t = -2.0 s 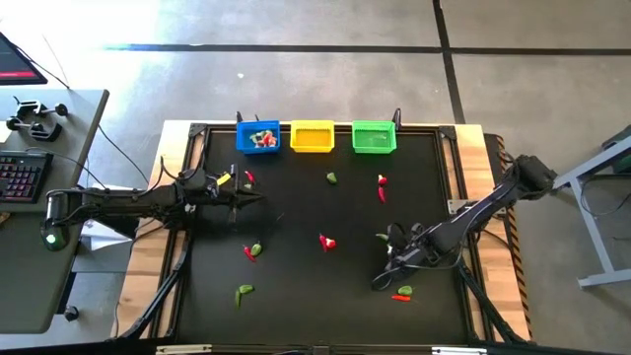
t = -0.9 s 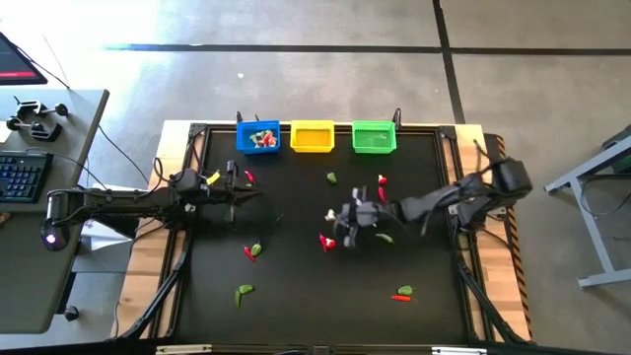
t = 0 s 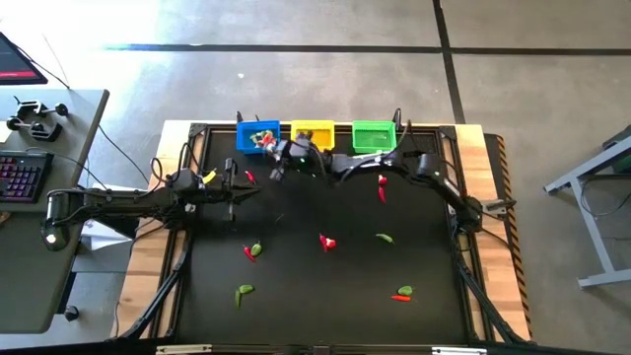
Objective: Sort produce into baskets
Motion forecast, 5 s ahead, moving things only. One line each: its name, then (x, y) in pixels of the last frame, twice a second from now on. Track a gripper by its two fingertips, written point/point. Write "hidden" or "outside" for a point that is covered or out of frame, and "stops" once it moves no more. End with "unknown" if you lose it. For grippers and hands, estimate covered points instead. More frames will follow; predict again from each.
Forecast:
red and white pepper piece: (382, 179) (382, 179) (382, 179) (382, 179) (382, 179) hidden hidden hidden hidden hidden (351, 184)
right gripper: (272, 145)/(269, 150) (270, 141)/(268, 146) (268, 136)/(266, 142) (269, 135)/(264, 145) (274, 139)/(269, 149) (293, 150)/(289, 160) (313, 160)/(308, 170) (351, 169)/(346, 179) (384, 176)/(379, 185) (377, 176)/(374, 181) (354, 182)/(352, 187)

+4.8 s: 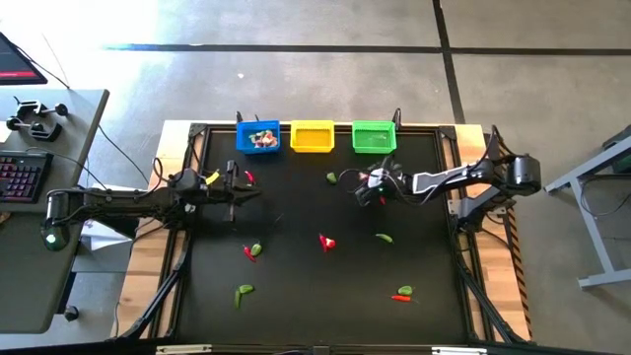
red and white pepper piece: (364, 176) (331, 197) (326, 211) (325, 214) (322, 221) (319, 224) (309, 197) hidden hidden hidden (248, 146)
left gripper: (263, 191)/(263, 193) (273, 193)/(273, 195) (297, 201)/(297, 204) (315, 213)/(315, 215) (318, 221)/(317, 224) (319, 221)/(317, 227) (308, 196)/(309, 200) (276, 154)/(280, 157) (253, 138)/(260, 143) (253, 162)/(258, 168) (261, 199)/(258, 206)
right gripper: (367, 174)/(364, 178) (334, 195)/(333, 200) (329, 209)/(329, 214) (328, 212)/(328, 217) (325, 219)/(326, 223) (321, 221)/(322, 226) (323, 214)/(323, 224) (324, 208)/(323, 220) (328, 201)/(326, 209) (331, 197)/(329, 202) (331, 198)/(329, 202)

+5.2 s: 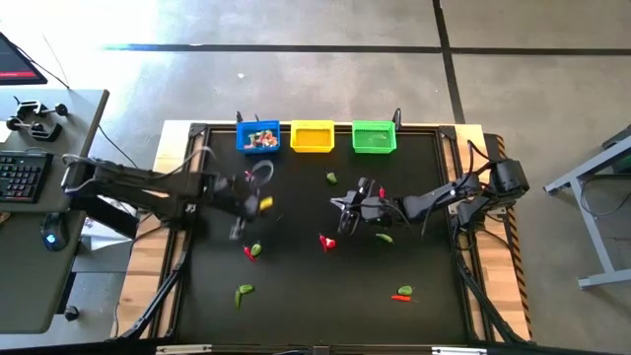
cut red pepper piece: (330, 243) (330, 243) (330, 243) (330, 241) (321, 241) (310, 241) (306, 242) (305, 244) (298, 218) hidden hidden
left gripper: (264, 214)/(258, 222) (278, 224)/(272, 231) (290, 228)/(285, 233) (295, 230)/(291, 234) (291, 227)/(288, 232) (301, 232)/(297, 237) (305, 237)/(300, 244) (304, 242)/(302, 246) (297, 216)/(296, 221) (251, 139)/(254, 143) (254, 141)/(257, 147)
right gripper: (331, 198)/(329, 202) (332, 203)/(330, 208) (331, 223)/(331, 232) (330, 238)/(332, 246) (323, 238)/(325, 244) (312, 238)/(314, 243) (308, 239)/(310, 244) (307, 240)/(310, 246) (314, 230)/(315, 245) (318, 225)/(319, 238) (319, 226)/(319, 237)

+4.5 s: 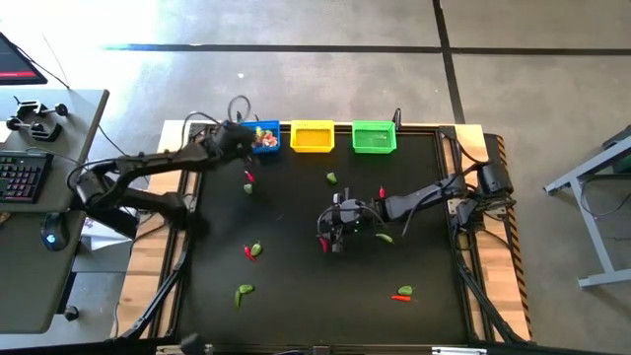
red chili pepper: (323, 243) (323, 243) (323, 243) hidden hidden hidden hidden hidden hidden hidden (366, 141)
left gripper: (251, 139)/(254, 143) (254, 141)/(257, 147) (257, 142)/(260, 150) (260, 154)/(262, 161) (263, 172)/(264, 177) (265, 183)/(265, 186) stops
right gripper: (318, 225)/(319, 238) (319, 226)/(319, 237) (319, 228)/(319, 237) (321, 232)/(320, 239) (323, 237)/(321, 242) (333, 220)/(330, 224) (353, 169)/(351, 173) (367, 135)/(365, 139) (369, 133)/(364, 140) (369, 138)/(363, 147) (375, 172)/(369, 182)

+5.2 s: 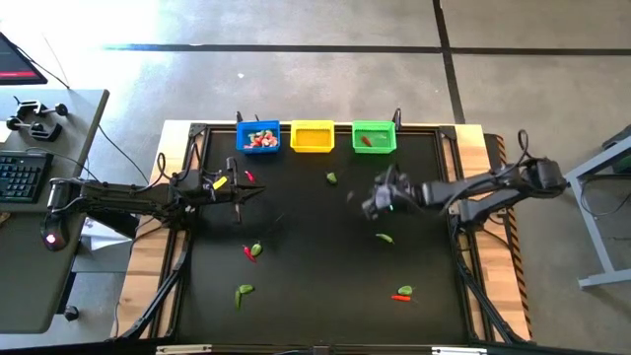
green chili pepper: (385, 238) (385, 238) (385, 238) hidden hidden hidden hidden hidden hidden (371, 139) (371, 139)
right gripper: (380, 193)/(374, 203) (383, 213)/(378, 222) (385, 234)/(382, 242) (382, 204)/(379, 210) (379, 174)/(376, 179) (376, 144)/(374, 148) (374, 143)/(371, 149) (373, 142)/(368, 149) (376, 157)/(370, 166) (385, 189)/(379, 197) (381, 191)/(378, 194)

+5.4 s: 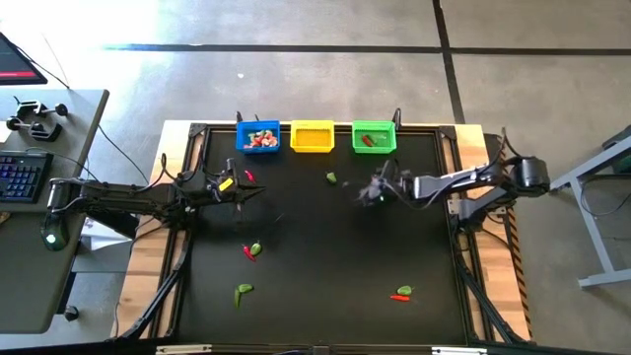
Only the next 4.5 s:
left gripper: (266, 186)/(266, 188) (267, 186)/(267, 188) (266, 183)/(266, 186) (263, 177)/(262, 181) (259, 170)/(257, 177) (258, 171)/(253, 178) (256, 173)/(249, 180) (254, 174)/(246, 180) (252, 175)/(248, 179) (268, 164)/(265, 167)
right gripper: (373, 183)/(370, 187) (370, 139)/(367, 143) (373, 135)/(369, 142) (375, 132)/(369, 141) (373, 132)/(367, 141) (371, 135)/(366, 142) (370, 137)/(365, 144) stops

